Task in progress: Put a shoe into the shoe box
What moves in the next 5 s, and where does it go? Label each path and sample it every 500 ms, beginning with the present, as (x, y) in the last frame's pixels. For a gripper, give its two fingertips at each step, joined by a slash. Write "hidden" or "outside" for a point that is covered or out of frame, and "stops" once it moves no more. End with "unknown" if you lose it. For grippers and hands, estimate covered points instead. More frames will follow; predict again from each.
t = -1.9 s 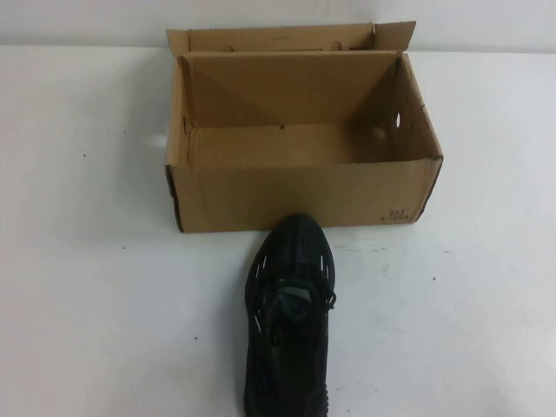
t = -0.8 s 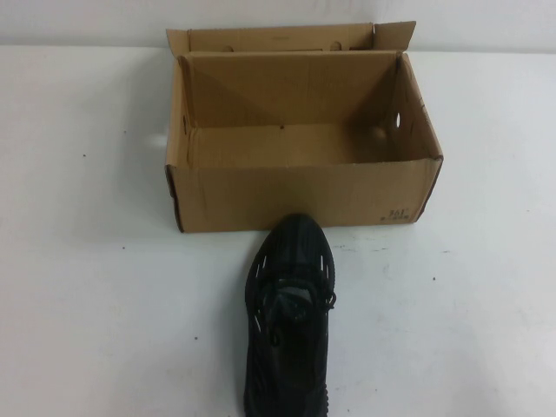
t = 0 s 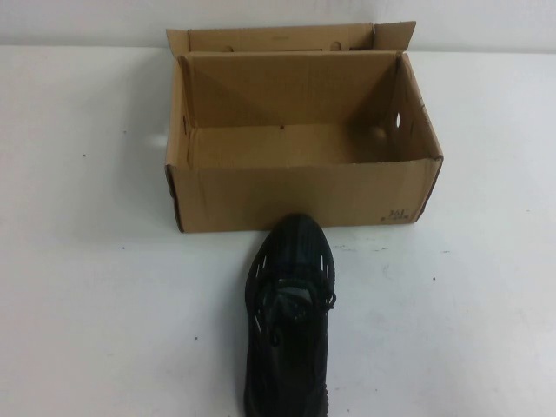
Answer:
black sneaker: (288, 321) (288, 321) (288, 321) (288, 321) (288, 321) (288, 321) (288, 321) (290, 324) (271, 305) (238, 271) (208, 242)
robot's left gripper: outside outside outside outside outside outside outside outside (43, 390)/(53, 400) (17, 321)/(75, 391) outside/(58, 334)
robot's right gripper: outside outside outside outside (464, 242)/(464, 241) (328, 315)/(341, 279) (290, 298)/(301, 266) (292, 294)/(292, 292) (278, 243)/(279, 241) (247, 178)/(248, 177) (239, 162)/(240, 161)

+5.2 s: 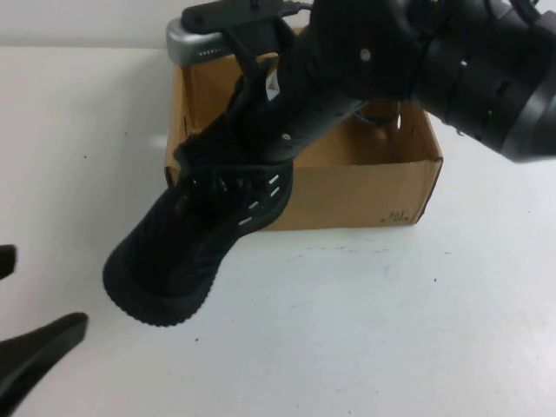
black sneaker: (198, 233) (186, 194) (203, 174) (230, 160) (251, 148) (235, 151) (230, 149) (230, 131) (221, 211) (188, 171) (189, 169)
robot's left gripper: (21, 265)/(76, 321) (7, 185)/(60, 231) (84, 112)/(128, 160) (188, 150)/(228, 188) (209, 131)/(257, 170) (229, 132)/(242, 142) (221, 140)/(227, 145) (220, 103)/(226, 107) (227, 182)/(230, 188) (142, 132)/(145, 138) (133, 112)/(136, 118)
robot's right gripper: (224, 166)/(225, 165) (204, 112)/(206, 112) (235, 88)/(237, 88) (265, 75)/(266, 74) (275, 74)/(277, 74) (258, 89)/(259, 89) (249, 91)/(260, 87) outside (289, 60)/outside (273, 113)/(290, 42) (225, 153)/(237, 88)

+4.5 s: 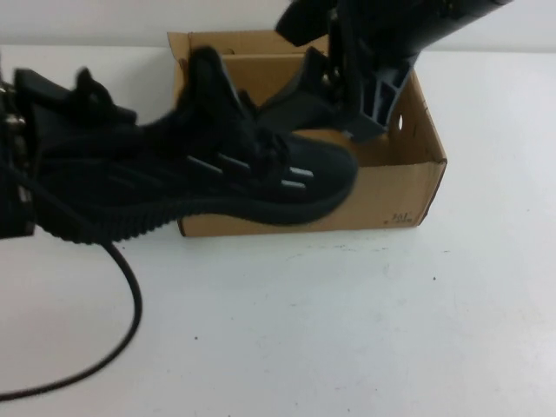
black sneaker: (186, 168) (189, 169) (189, 172) (213, 172) (267, 142) (286, 92) (288, 81) (297, 89) (291, 98) (286, 107) (285, 116)
robot's left gripper: (135, 127)/(137, 133) (136, 112)/(139, 118) (150, 122)/(152, 128) (138, 92)/(163, 123) (101, 72)/(147, 84) (76, 165)/(77, 165) (88, 174)/(88, 174) stops
robot's right gripper: (265, 116)/(281, 45) (226, 155)/(237, 91) (230, 143)/(231, 136) (233, 147)/(234, 143) (316, 118)/(318, 115) (306, 25)/(308, 22) (292, 59)/(293, 56) (301, 69)/(303, 67) (300, 80)/(301, 78) (299, 83)/(301, 81) (296, 100)/(298, 98)

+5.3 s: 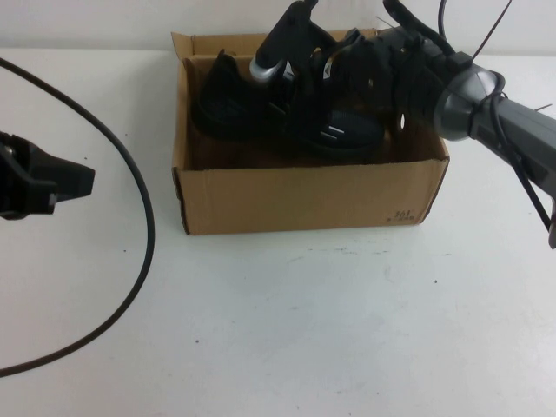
black sneaker: (286, 118) (282, 146) (282, 144) (282, 144) (282, 144) (281, 145) (281, 146) (281, 144) stops
robot's left gripper: (89, 176)/(89, 177) (91, 181)/(91, 181) (128, 109)/(128, 109) (247, 137)/(248, 137) (250, 159)/(251, 159) (251, 163)/(251, 163) (252, 167)/(252, 167) (252, 168)/(253, 168) (254, 172)/(254, 172) (253, 126)/(254, 126) outside
robot's right gripper: (293, 96)/(298, 89) (286, 45)/(304, 23) (286, 102)/(286, 101) (317, 160)/(317, 160) (322, 185)/(322, 185) (335, 130)/(335, 130) (330, 163)/(330, 163) (333, 176)/(333, 176) (343, 142)/(343, 142) (346, 18)/(346, 18) outside

